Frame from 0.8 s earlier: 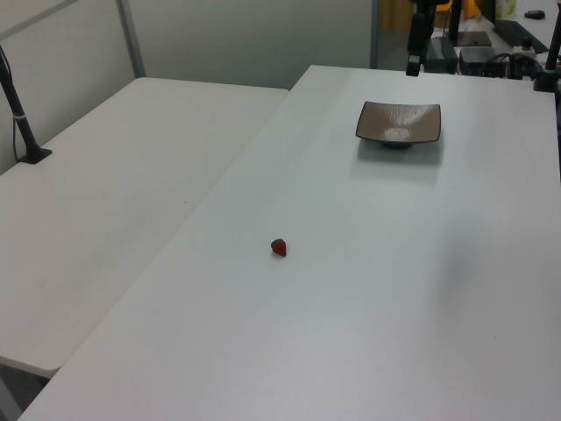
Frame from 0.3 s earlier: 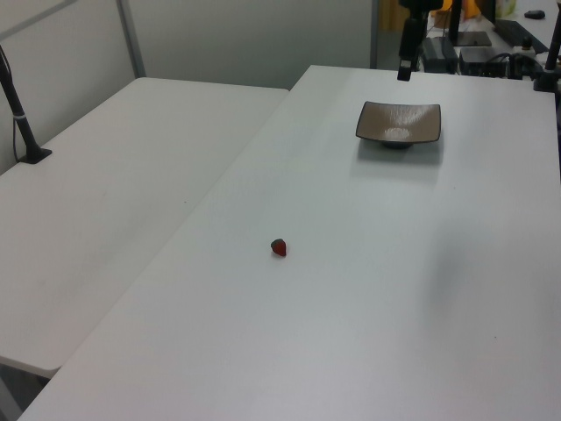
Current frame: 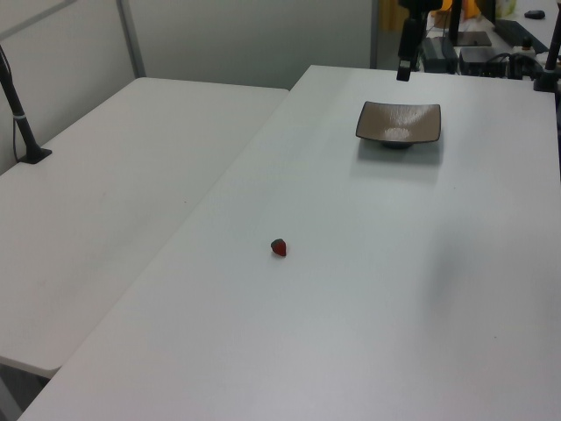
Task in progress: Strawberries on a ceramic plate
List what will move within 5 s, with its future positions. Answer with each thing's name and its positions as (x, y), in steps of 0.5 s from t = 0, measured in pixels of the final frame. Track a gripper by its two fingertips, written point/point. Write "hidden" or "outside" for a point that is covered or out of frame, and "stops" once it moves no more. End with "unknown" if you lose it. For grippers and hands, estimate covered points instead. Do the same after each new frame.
small red strawberry: (279, 247) (279, 247) (279, 247) (279, 247) (279, 247) (279, 247) (279, 247) (279, 247) (279, 247) (277, 243) (277, 214)
gripper: (409, 69)/(402, 81) (380, 81)/(371, 93) (346, 103)/(329, 113) (315, 134)/(297, 146) (299, 165)/(284, 183) (285, 194)/(272, 216) (282, 211)/(272, 237) (287, 227)/(278, 254) (283, 236)/(276, 258) (278, 243)/(275, 253) (276, 215)/(273, 225)

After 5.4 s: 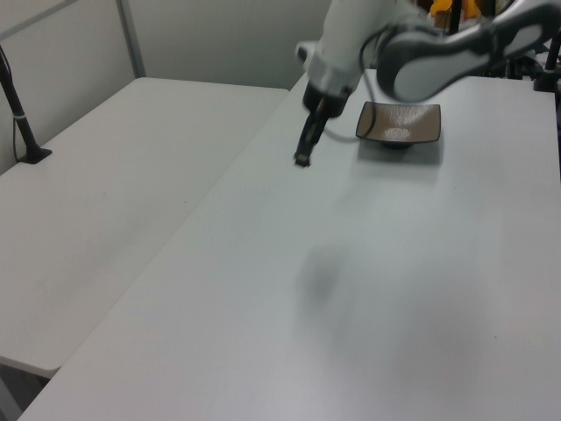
small red strawberry: (302, 160) (382, 92) (411, 73) (414, 80) (398, 100) (395, 118) (401, 128) stops
gripper: (302, 158)/(298, 166) (382, 92)/(381, 99) (410, 74)/(412, 79) (411, 81)/(416, 86) (395, 99)/(399, 105) (392, 116)/(396, 123) (393, 114)/(404, 130) (402, 96)/(411, 115) (424, 68)/(428, 83) (431, 46)/(431, 63) (425, 54)/(424, 70)

